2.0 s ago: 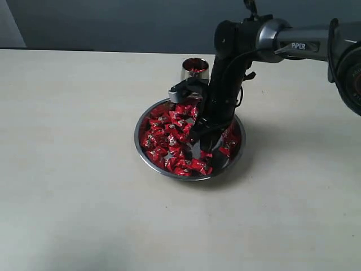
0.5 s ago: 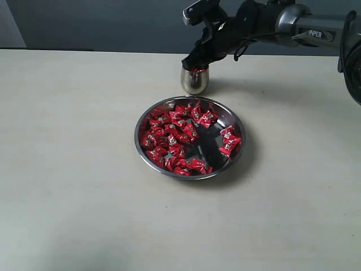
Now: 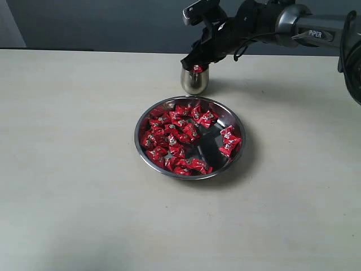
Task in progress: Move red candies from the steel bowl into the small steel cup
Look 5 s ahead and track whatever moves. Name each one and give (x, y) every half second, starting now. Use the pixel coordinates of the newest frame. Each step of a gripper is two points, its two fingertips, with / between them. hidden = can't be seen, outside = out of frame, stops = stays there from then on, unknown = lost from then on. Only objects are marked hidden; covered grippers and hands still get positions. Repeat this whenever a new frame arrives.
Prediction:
red wrapped candy: (191, 132) (191, 132) (191, 132) (191, 132) (190, 134) (187, 109) hidden (193, 48) (192, 54) hidden hidden
robot's right gripper: (192, 60)/(204, 53) (190, 68)/(202, 61) (181, 124)/(192, 118) (182, 135)/(192, 128) (187, 134)/(187, 133) (188, 112)/(188, 111) (186, 71)/(186, 70) (190, 48)/(190, 48) (200, 43)/(200, 42) (198, 55)/(198, 55) (193, 63)/(199, 59)

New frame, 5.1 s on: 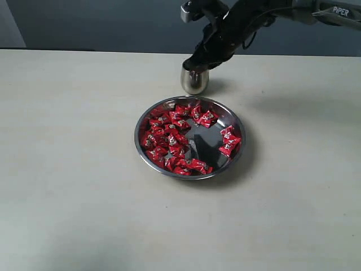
robot's right gripper: (193, 71)/(199, 67) (176, 107)/(181, 105) (171, 123)/(181, 119) (176, 143)/(189, 138) (174, 141)/(187, 136) (173, 139)/(186, 134) (172, 138)/(186, 132) (172, 138)/(186, 132) (172, 139)/(186, 134) (173, 142)/(184, 138) (178, 144)/(183, 142)

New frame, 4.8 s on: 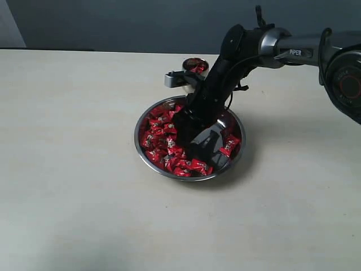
red wrapped candy: hidden hidden (186, 58) (188, 62) (191, 66) (193, 68) (193, 68) (193, 68) hidden hidden (193, 68)
robot's right gripper: (177, 143)/(181, 141) (178, 125)/(182, 123) (191, 56)/(196, 52) (189, 59)/(194, 57) (187, 57)/(196, 53) (185, 62)/(196, 58) (189, 101)/(198, 97) (186, 121)/(195, 117) (170, 137)/(179, 131) (177, 153)/(189, 145) (176, 161)/(187, 153)

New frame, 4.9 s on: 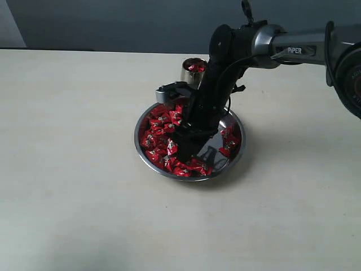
red wrapped candy: hidden hidden hidden (180, 116) hidden hidden (197, 66) (197, 66) (197, 66) hidden hidden
robot's right gripper: (177, 162)/(189, 155) (177, 157)/(183, 153) (180, 153)/(180, 153) (193, 81)/(193, 81) (197, 61)/(197, 61) (199, 54)/(200, 54) (197, 54)/(199, 53) (194, 58)/(201, 54) (190, 71)/(197, 68) (190, 114)/(197, 111) (171, 135)/(181, 128)

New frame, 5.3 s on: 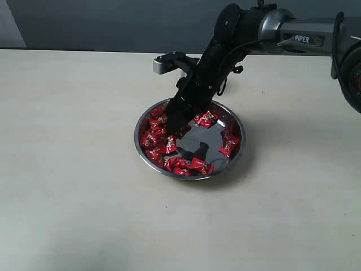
red wrapped candy: (171, 145) (171, 137) (173, 117) hidden hidden hidden (195, 65) (196, 64) (196, 64) (196, 64) hidden
robot's right gripper: (165, 131)/(176, 125) (165, 146)/(168, 145) (175, 125)/(175, 125) (182, 72)/(182, 72) (204, 53)/(204, 53) (201, 58)/(202, 57) (197, 59)/(204, 56) (199, 42)/(199, 42) (197, 67)/(197, 67) (191, 113)/(192, 113) (173, 123)/(184, 118)

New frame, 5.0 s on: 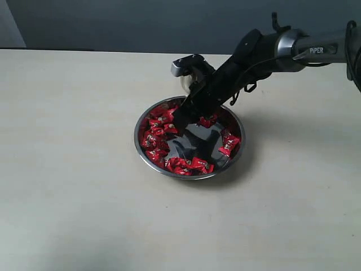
robot's right gripper: (173, 123)/(184, 118) (178, 124)/(179, 123) (176, 111)/(176, 111) (202, 57)/(202, 57) (197, 59)/(198, 59) (195, 64)/(201, 62) (191, 63)/(198, 61) (188, 53)/(194, 51) (206, 45)/(206, 45) (263, 123)/(263, 123) (322, 116)/(322, 116)

